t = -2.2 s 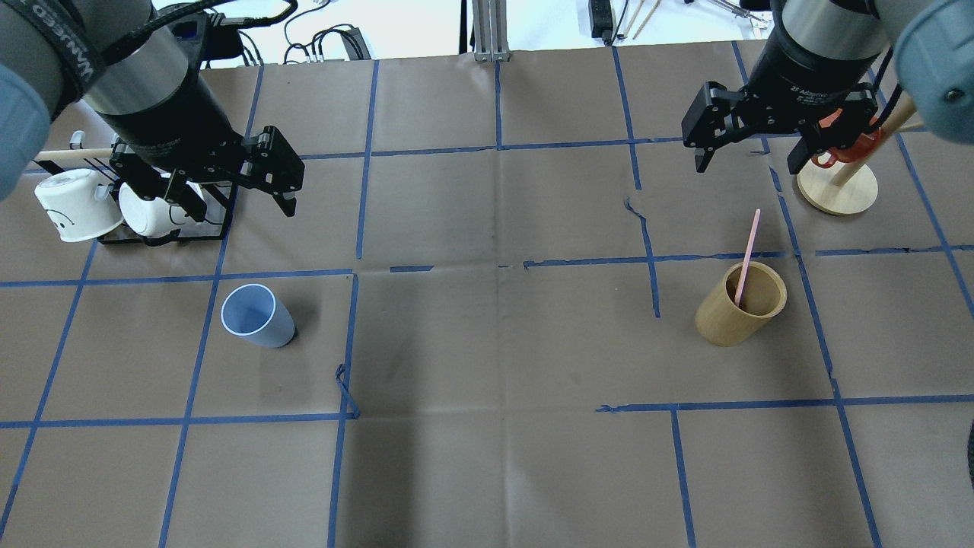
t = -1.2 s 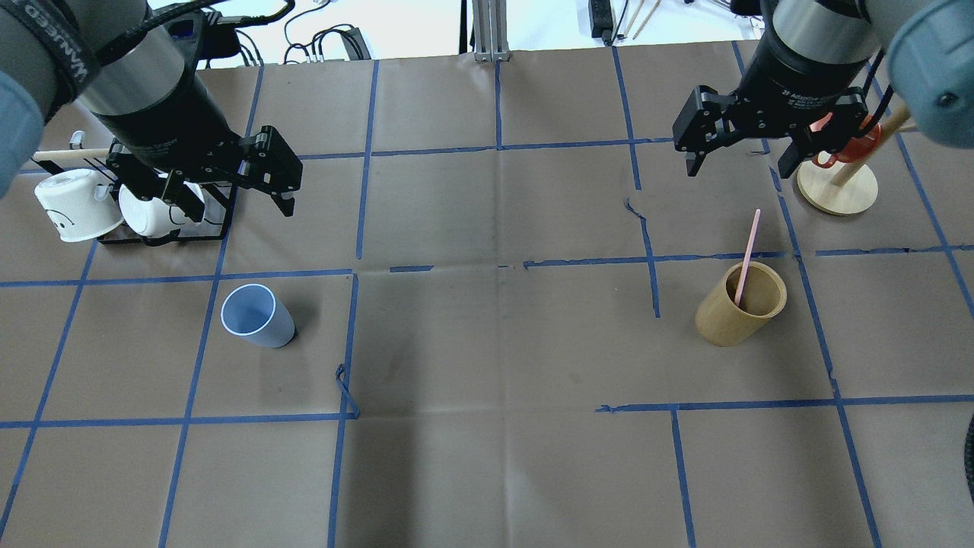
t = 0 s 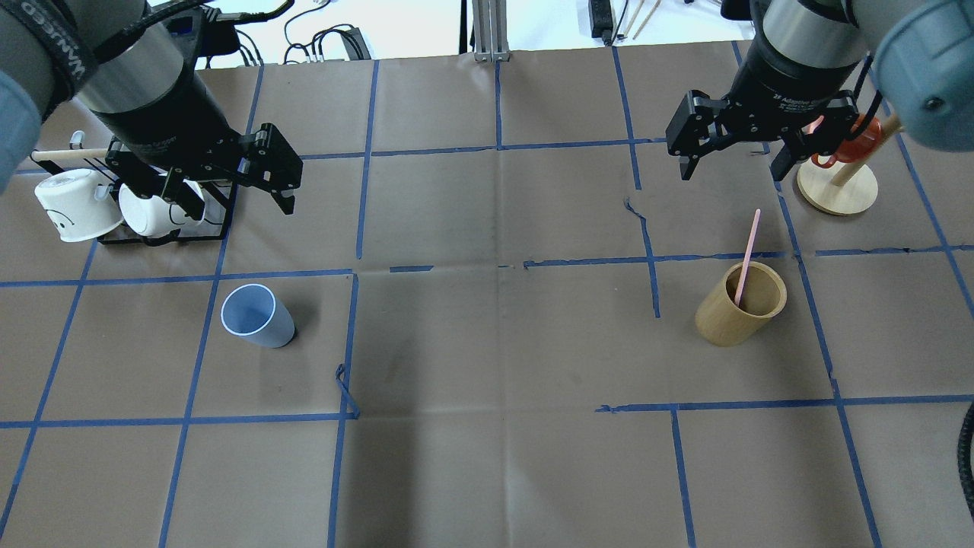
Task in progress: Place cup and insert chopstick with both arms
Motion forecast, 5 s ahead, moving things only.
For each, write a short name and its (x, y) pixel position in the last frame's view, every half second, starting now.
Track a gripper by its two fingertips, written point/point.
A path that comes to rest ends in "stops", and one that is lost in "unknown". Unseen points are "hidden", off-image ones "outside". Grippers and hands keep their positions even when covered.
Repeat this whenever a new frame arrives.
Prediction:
light blue cup: (257, 315) (257, 315) (257, 315) (257, 315) (257, 315) (257, 315) (278, 304) (323, 281) (368, 257) (418, 246) (476, 258)
robot's left gripper: (204, 212)/(288, 207) (204, 213)/(287, 208) (203, 219)/(287, 214) (223, 231)/(299, 226) (246, 284)/(311, 279) (255, 314)/(314, 313) (273, 318)/(304, 318) (286, 298)/(290, 298) (333, 260)/(336, 260) (454, 221)/(457, 220) (502, 239)/(504, 238)
robot's right gripper: (687, 173)/(771, 174) (688, 173)/(772, 175) (690, 174)/(774, 174) (710, 171)/(793, 168) (792, 180)/(870, 173) (775, 186)/(848, 182) (743, 213)/(812, 210) (726, 221)/(793, 218) (733, 221)/(779, 219) (753, 219)/(757, 219) (763, 195)/(767, 195)

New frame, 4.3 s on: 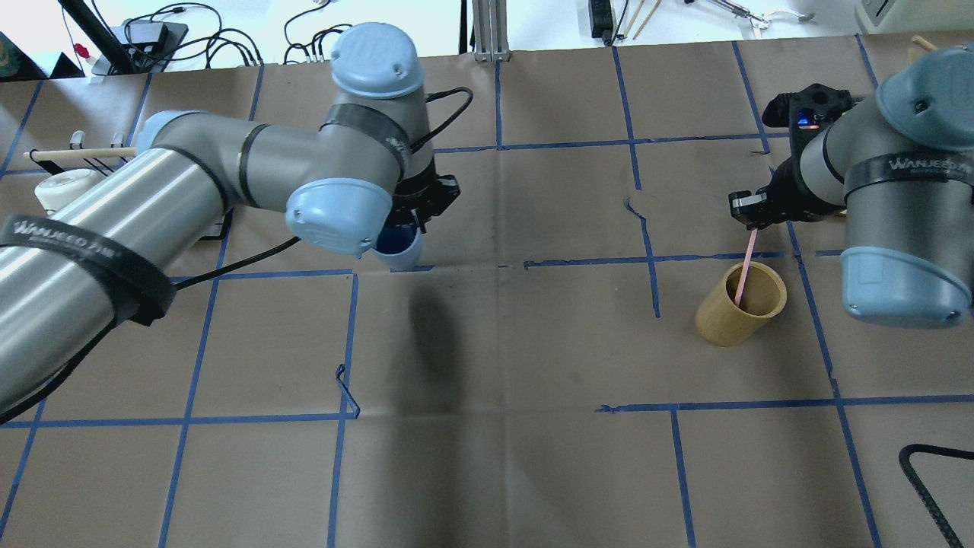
light blue cup: (397, 242) (455, 253) (498, 262) stops
pink chopstick: (744, 268) (752, 258) (762, 243) (779, 215) (730, 191) (644, 162) (537, 142) (502, 156) (502, 178) (505, 200) (498, 222)
robot's left gripper: (410, 228)/(413, 227) (492, 231)/(495, 230) (512, 248)/(515, 246) (494, 238)/(527, 222) (398, 201)/(468, 188) (294, 184)/(374, 182) (249, 183)/(332, 182) (233, 193)/(315, 188) stops
robot's right gripper: (749, 221)/(760, 220) (758, 208)/(762, 208) (778, 167)/(783, 167) (796, 127)/(801, 127) (735, 104)/(740, 104) (653, 64)/(658, 64) (543, 58)/(548, 59) (509, 78)/(513, 78) (509, 108)/(512, 109) (510, 132)/(514, 132) (492, 131)/(532, 134)

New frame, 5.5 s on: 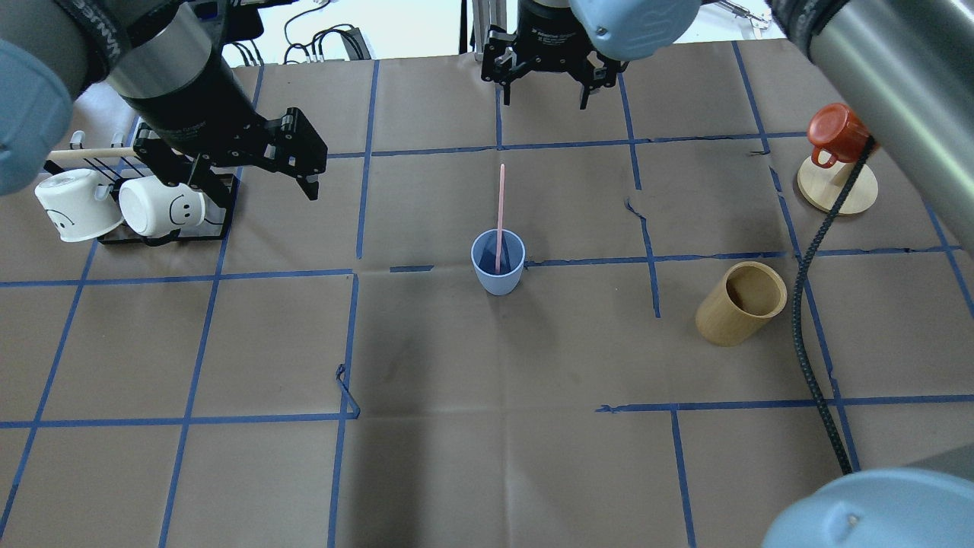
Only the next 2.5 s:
robot's right gripper: (515, 100)/(583, 104) (624, 104)/(702, 103) (659, 129)/(739, 127) (679, 134)/(761, 133) stops

